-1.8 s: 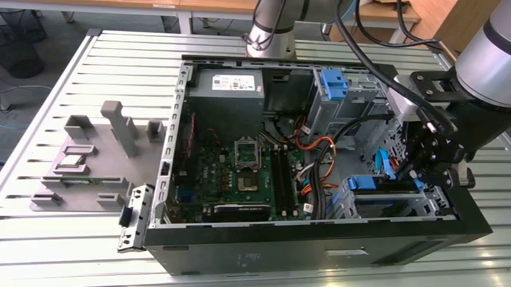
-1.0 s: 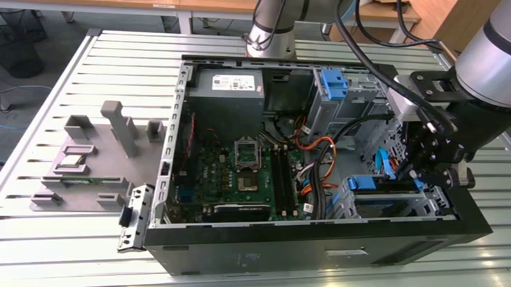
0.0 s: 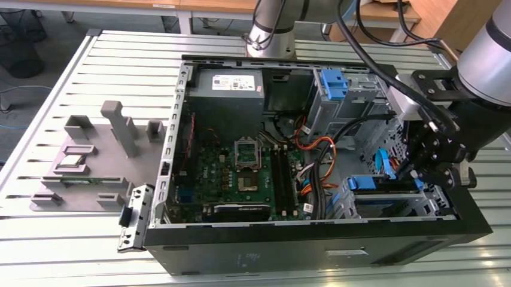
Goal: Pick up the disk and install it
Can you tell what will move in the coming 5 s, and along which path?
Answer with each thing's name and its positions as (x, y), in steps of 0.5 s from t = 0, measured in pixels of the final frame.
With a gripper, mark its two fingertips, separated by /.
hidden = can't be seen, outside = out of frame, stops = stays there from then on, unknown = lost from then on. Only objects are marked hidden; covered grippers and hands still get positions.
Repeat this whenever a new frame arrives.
gripper: (410, 172)/(411, 176) (410, 172)/(412, 176) (410, 173)/(411, 177) (409, 174)/(411, 177) (409, 174)/(410, 178) (408, 175)/(410, 179) (408, 175)/(409, 179) (407, 173)/(410, 181) (408, 171)/(412, 179) (412, 166)/(416, 175) (415, 163)/(419, 172)

